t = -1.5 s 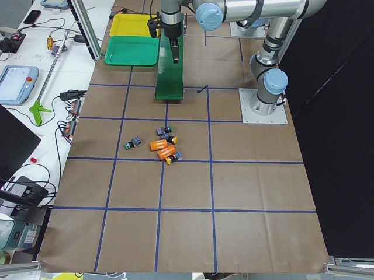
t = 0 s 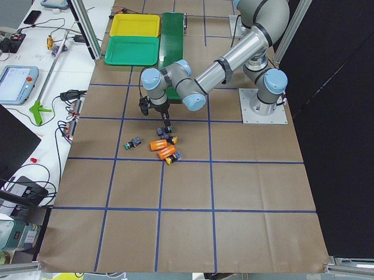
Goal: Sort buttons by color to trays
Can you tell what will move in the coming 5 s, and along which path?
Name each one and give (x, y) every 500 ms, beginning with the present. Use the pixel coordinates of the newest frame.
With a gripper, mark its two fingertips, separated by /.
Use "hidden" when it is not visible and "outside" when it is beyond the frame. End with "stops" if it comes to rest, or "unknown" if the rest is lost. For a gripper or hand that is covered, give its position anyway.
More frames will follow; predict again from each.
green push button: (164, 130) (164, 130) (164, 131) (164, 131) (164, 131) (164, 130) (162, 127) (159, 121) (159, 98) (165, 80) (167, 76)
robot's left gripper: (169, 125)/(165, 113) (168, 135)/(165, 123) (167, 133)/(164, 121) (168, 131)/(163, 120) (169, 133)/(165, 123) (170, 132)/(168, 125) (168, 131)/(166, 126) (163, 122)/(162, 118) (162, 98)/(163, 94) (165, 83)/(169, 81) (166, 74)/(171, 73)

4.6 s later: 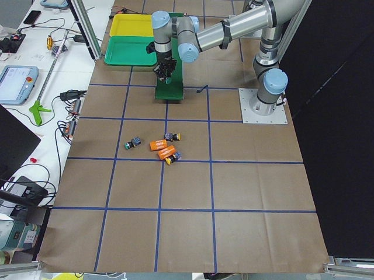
green push button: (166, 78) (167, 76) (169, 75) (169, 74) hidden (171, 57) (171, 54) (171, 50) (171, 45) (169, 40) (162, 38)
yellow push button: (172, 137) (172, 137) (172, 137) (172, 137) (172, 137) (172, 137) (172, 137) (172, 136) (172, 136) (168, 123) (167, 109)
robot's left gripper: (165, 82)/(169, 79) (166, 74)/(171, 73) (163, 74)/(169, 75) (157, 79)/(172, 79) (153, 97)/(168, 93) (161, 121)/(169, 110) (171, 134)/(171, 122) (176, 142)/(175, 129) (175, 141)/(175, 134) (172, 134)/(173, 129) (166, 104)/(169, 101)
robot's right gripper: outside outside (185, 1)/(171, 1) (184, 2)/(171, 2) (186, 6)/(172, 6) (180, 15)/(167, 14) (177, 32)/(163, 31) (175, 42)/(162, 41) (177, 44)/(164, 43) (174, 41)/(164, 41) (168, 34)/(163, 33)

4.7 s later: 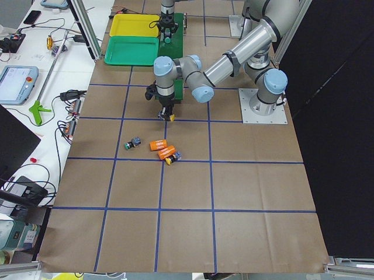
green push button: (168, 37) (157, 38) (147, 39) (140, 41) (140, 47) (141, 51) stops
yellow push button: (167, 117) (168, 102) (170, 88) (171, 76) (173, 72) (173, 68) (173, 62) (172, 55) (173, 50) (172, 44) (169, 36)
orange cylinder: (158, 145) (158, 145) (158, 145) (158, 145) (158, 145) (158, 145) (158, 145) (158, 145) (159, 144) (159, 142) (159, 131)
robot's left gripper: (168, 121)/(170, 117) (165, 93)/(170, 90) (167, 80)/(173, 80) (166, 81)/(174, 80) (159, 93)/(174, 89) (161, 113)/(174, 105) (163, 131)/(170, 118) (158, 140)/(161, 126) (157, 145)/(160, 131) (159, 149)/(161, 136) (160, 150)/(162, 141)
robot's right gripper: (171, 38)/(165, 38) (163, 29)/(158, 28) (148, 30)/(142, 29) (143, 45)/(136, 43) (149, 38)/(136, 35) (164, 22)/(150, 21) (172, 20)/(158, 19) (176, 36)/(162, 35) (177, 45)/(163, 45) (177, 44)/(164, 44) (174, 40)/(166, 41)

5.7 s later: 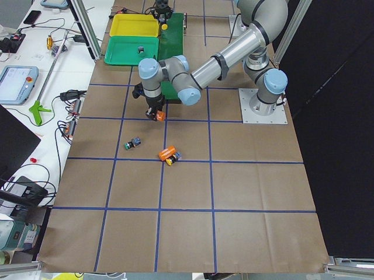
yellow push button: (163, 23) (148, 12) (148, 21) (148, 27) stops
orange cylinder: (158, 115) (158, 92) (163, 83) (167, 75) (169, 72) (171, 68) (171, 62) (172, 55) (172, 49) (172, 44) (173, 39)
robot's left gripper: (156, 120)/(160, 113) (154, 95)/(162, 92) (160, 81)/(168, 81) (165, 79)/(173, 79) (161, 79)/(176, 78) (157, 95)/(172, 92) (153, 112)/(169, 107) (146, 127)/(157, 116) (142, 139)/(145, 125) (136, 141)/(136, 127) (133, 146)/(132, 132)
robot's right gripper: (165, 24)/(159, 24) (151, 15)/(146, 14) (150, 24)/(144, 24) (154, 16)/(142, 15) (169, 6)/(156, 5) (182, 10)/(168, 10) (182, 20)/(169, 20) (181, 21)/(168, 19) (186, 11)/(172, 11) stops

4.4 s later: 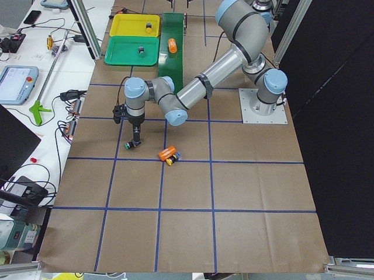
orange cylinder: (172, 45) (173, 41) (173, 36) (173, 31) (173, 26) (174, 22) (174, 17) (174, 13) (174, 8) stops
green push button: (133, 143) (133, 143) (133, 143) (136, 131) (143, 111) (149, 92) (156, 84) (164, 76) (172, 69) (172, 63) (172, 56)
robot's left gripper: (137, 141)/(137, 127) (134, 145)/(133, 131) (133, 149)/(132, 136) (131, 146)/(131, 140) (131, 125)/(134, 119) (143, 96)/(149, 93) (158, 77)/(165, 77) (168, 70)/(175, 71) (162, 72)/(176, 73) (157, 93)/(173, 91) (159, 112)/(175, 112)

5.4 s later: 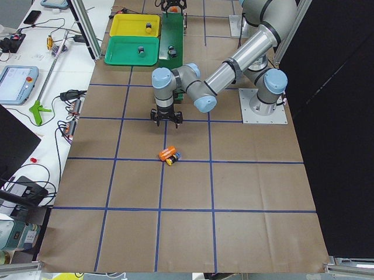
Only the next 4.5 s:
green push button: (172, 51) (172, 46) (172, 41) (172, 36) (172, 31) (171, 25) (167, 16) (153, 14) (141, 25) (132, 40)
robot's left gripper: (159, 125)/(176, 127) (157, 137)/(173, 142) (159, 148)/(175, 152) (162, 149)/(177, 154) (162, 151)/(178, 155) (161, 150)/(175, 154) (161, 149)/(172, 152) stops
robot's right gripper: (182, 17)/(168, 18) (178, 25)/(165, 25) (176, 38)/(163, 38) (178, 38)/(165, 39) (179, 33)/(166, 34) (176, 30)/(168, 30) (171, 21)/(165, 21) (156, 15)/(150, 14) (140, 31)/(134, 29) (134, 46)/(128, 45)

